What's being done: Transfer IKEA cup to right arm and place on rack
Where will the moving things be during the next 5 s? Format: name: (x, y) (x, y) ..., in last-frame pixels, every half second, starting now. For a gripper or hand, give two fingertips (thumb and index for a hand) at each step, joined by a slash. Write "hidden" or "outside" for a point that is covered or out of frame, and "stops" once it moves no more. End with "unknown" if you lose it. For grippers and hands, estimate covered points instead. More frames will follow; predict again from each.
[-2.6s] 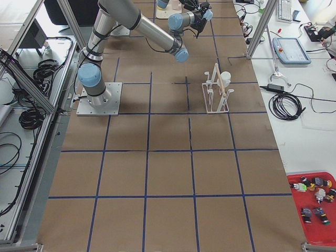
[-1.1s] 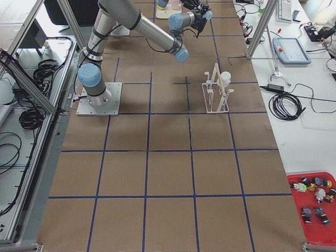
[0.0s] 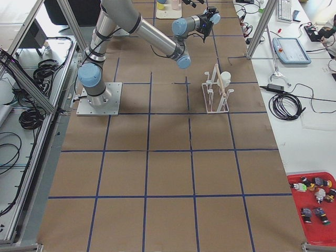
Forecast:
light blue cup: (215, 19) (222, 28) (228, 38) (235, 48) (238, 62) (239, 73) (238, 81) (237, 84) (235, 88) (231, 94) (231, 95)
robot's left gripper: (204, 4)/(197, 7) outside outside outside outside outside stops
robot's right gripper: (218, 13)/(214, 23) (224, 19)/(223, 30) (230, 28)/(233, 39) (236, 43)/(242, 51) (241, 55)/(246, 64) (241, 69)/(246, 77) (241, 75)/(246, 84) (240, 78)/(245, 87) (239, 81)/(243, 90) (237, 81)/(242, 92) (237, 79)/(243, 91)

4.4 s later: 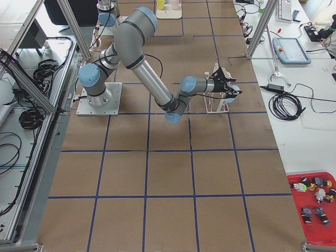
robot's right gripper: (238, 81)/(242, 91) (237, 79)/(243, 92) (239, 73)/(246, 86) (237, 69)/(243, 82) (226, 67)/(230, 80) (204, 57)/(207, 70) (186, 46)/(189, 58) (175, 35)/(176, 46) stops

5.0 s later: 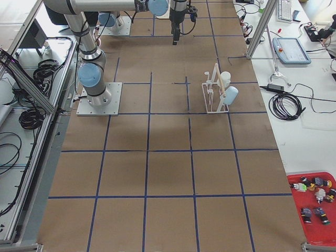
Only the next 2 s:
human hand: outside outside (324, 19)/(322, 15) (313, 18)/(310, 14) (297, 17)/(293, 14)

